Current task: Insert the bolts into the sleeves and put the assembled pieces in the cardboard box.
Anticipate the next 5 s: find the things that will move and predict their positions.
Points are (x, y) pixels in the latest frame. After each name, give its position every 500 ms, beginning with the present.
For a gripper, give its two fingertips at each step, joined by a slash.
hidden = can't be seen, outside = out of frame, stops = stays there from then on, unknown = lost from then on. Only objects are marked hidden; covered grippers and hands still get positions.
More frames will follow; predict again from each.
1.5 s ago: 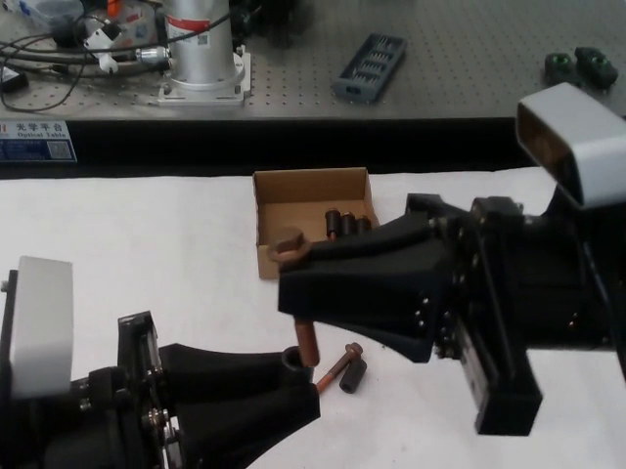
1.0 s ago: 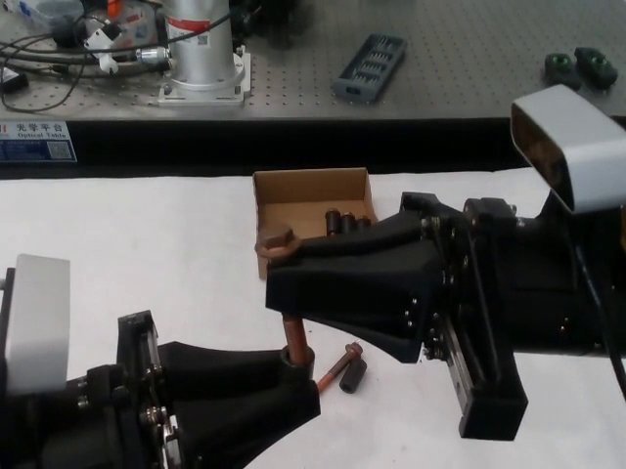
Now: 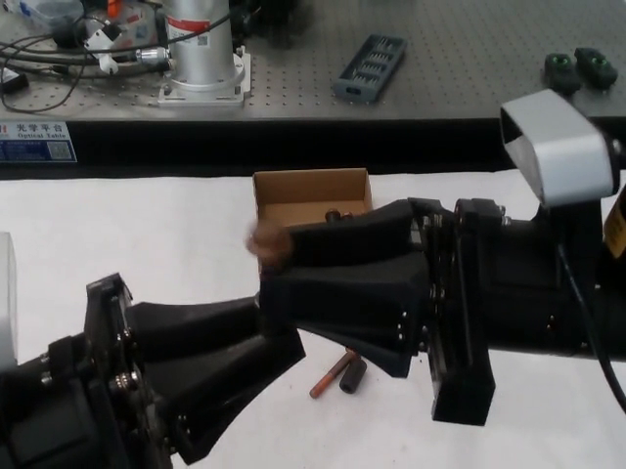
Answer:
copper flange bolt: (274, 288) (304, 228) (333, 169) (347, 146) (319, 189) (307, 222) (315, 230) (318, 234) (319, 234) (319, 234) hidden
black cylindrical sleeve: (276, 316) hidden hidden hidden (300, 209) (307, 214) (314, 223) (317, 227) (317, 229) (317, 229) hidden
robot's left gripper: (234, 278)/(246, 310) (253, 159)/(269, 174) (328, 46)/(348, 47) (386, 56)/(403, 53) (365, 107)/(380, 105) (327, 163)/(340, 160) (338, 180)/(350, 176) (340, 184)/(359, 180) (351, 157)/(366, 153) (338, 158)/(343, 158) (411, 213)/(416, 215)
robot's right gripper: (261, 277)/(274, 245) (381, 165)/(395, 149) (590, 204)/(593, 202) outside outside outside outside outside outside outside outside

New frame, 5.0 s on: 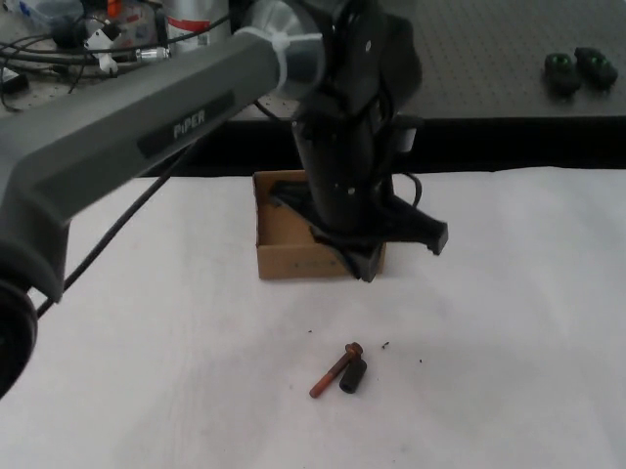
copper flange bolt: (336, 369) (336, 369) (336, 369) (336, 369) (336, 369) (340, 371) (345, 373) (346, 373) (343, 342) (321, 286) (243, 293)
black cylindrical sleeve: (353, 376) (353, 376) (353, 376) (353, 376) (353, 376) (357, 378) (368, 383) (378, 387) stops
robot's left gripper: (411, 213)/(416, 215) (387, 247)/(392, 249) (367, 306)/(373, 309) (358, 285)/(382, 304) (354, 301)/(376, 321) (362, 299)/(379, 316) (382, 312)/(399, 330) (389, 315)/(407, 335) (399, 318)/(405, 324) (375, 206)/(382, 210) (283, 213)/(291, 216)
robot's right gripper: outside outside outside outside outside outside outside outside outside outside (495, 330)/(499, 332)

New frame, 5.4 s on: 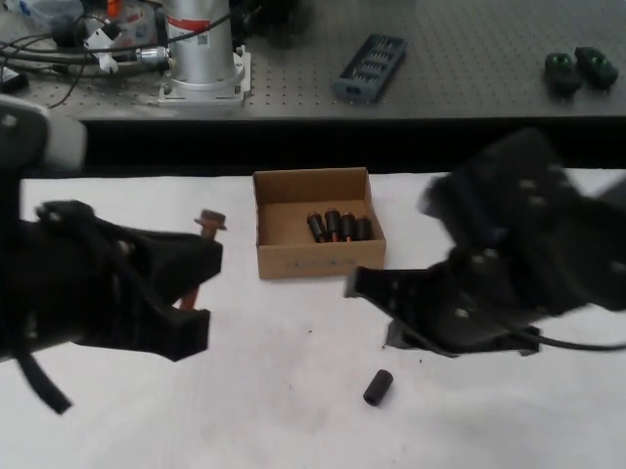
copper flange bolt: (200, 264) (184, 280) (168, 296) (158, 308) (157, 313) (156, 318) (156, 318) (269, 304) (407, 242) (433, 230) (431, 248)
black cylindrical sleeve: (378, 388) (374, 386) (371, 384) (369, 383) (369, 383) (369, 383) (388, 341) (469, 355) (478, 413) (444, 361) (426, 351)
robot's left gripper: (216, 170)/(225, 174) (162, 154)/(172, 159) (163, 187)/(173, 191) (164, 200)/(174, 205) (164, 205)/(174, 210) (164, 205)/(174, 210) (165, 206)/(174, 210) (270, 201)/(278, 208) (392, 162)/(398, 171) (453, 142)/(457, 153) (434, 186)/(438, 198)
robot's right gripper: (394, 336)/(398, 338) (370, 402)/(404, 413) (357, 397)/(386, 407) (361, 364)/(384, 374) (357, 376)/(378, 386) (362, 378)/(372, 382) (372, 343)/(383, 343) (473, 346)/(483, 339) (477, 412)/(481, 399) (430, 358)/(434, 345) (425, 339)/(428, 326)

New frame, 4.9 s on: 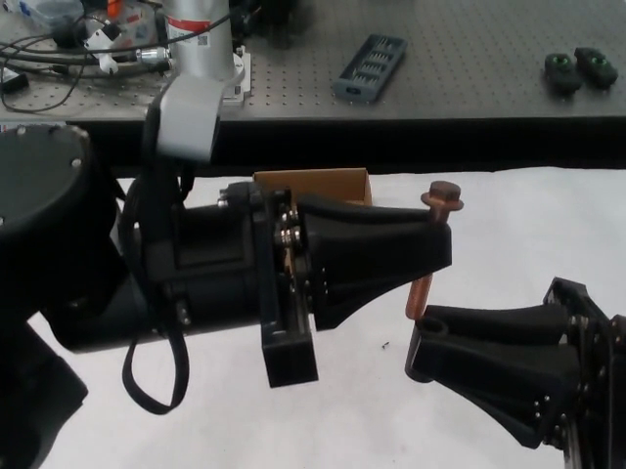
copper flange bolt: (431, 249) (430, 245) (430, 245) (430, 245) (430, 244) (431, 247) (430, 252) (419, 298) (418, 295) (422, 240) (398, 184)
black cylindrical sleeve: (426, 350) (423, 358) (394, 351) (394, 354) (399, 351) (410, 335) (413, 325) (413, 323) (419, 289) (422, 233) (398, 174)
robot's left gripper: (438, 188)/(441, 200) (431, 181)/(434, 193) (430, 180)/(434, 192) (430, 178)/(434, 190) (430, 178)/(434, 190) (430, 178)/(434, 190) (432, 186)/(435, 197) (427, 170)/(441, 215) (409, 125)/(430, 168) (276, 57)/(290, 60) (243, 173)/(243, 173)
robot's right gripper: (428, 333)/(431, 321) (419, 350)/(422, 338) (391, 358)/(394, 347) (374, 359)/(377, 347) (395, 340)/(398, 329) (404, 332)/(406, 320) (408, 318)/(411, 305) (409, 314)/(412, 301) (411, 305)/(414, 294) (435, 214)/(442, 209) (390, 159)/(398, 160)

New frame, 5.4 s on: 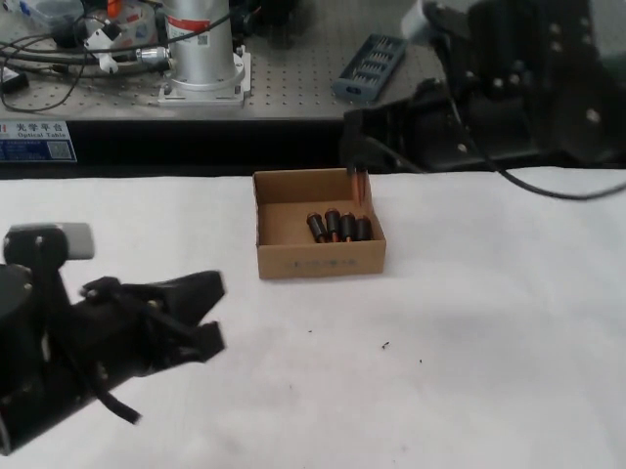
copper flange bolt: (357, 168) (335, 167) (309, 186) (291, 220) (298, 230) (299, 236) stops
black cylindrical sleeve: (356, 157) (335, 157) (308, 177) (290, 211) (296, 223) (297, 230) stops
robot's left gripper: (228, 212)/(229, 212) (124, 274)/(125, 273) (98, 289)/(98, 289) (89, 305)/(90, 305) stops
robot's right gripper: (352, 157)/(360, 158) (334, 152)/(342, 154) (304, 173)/(312, 175) (274, 202)/(283, 203) (293, 220)/(306, 220) (291, 223)/(312, 223) (308, 112)/(310, 112) outside (418, 91)/(422, 89) (615, 202)/(620, 199) outside

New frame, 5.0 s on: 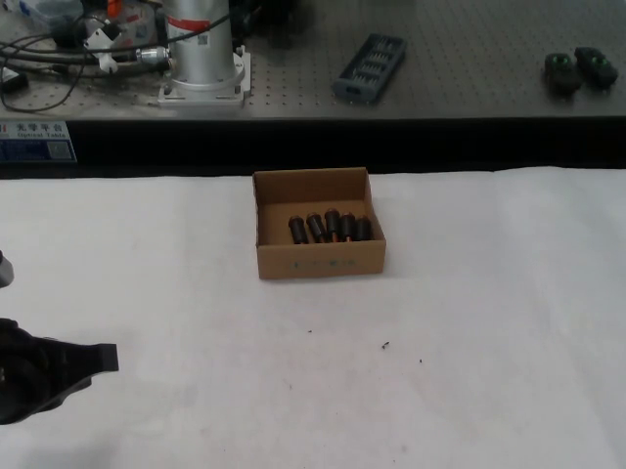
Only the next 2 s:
robot's left gripper: (91, 306)/(92, 306) (91, 305)/(91, 305) (89, 301)/(89, 301) outside outside

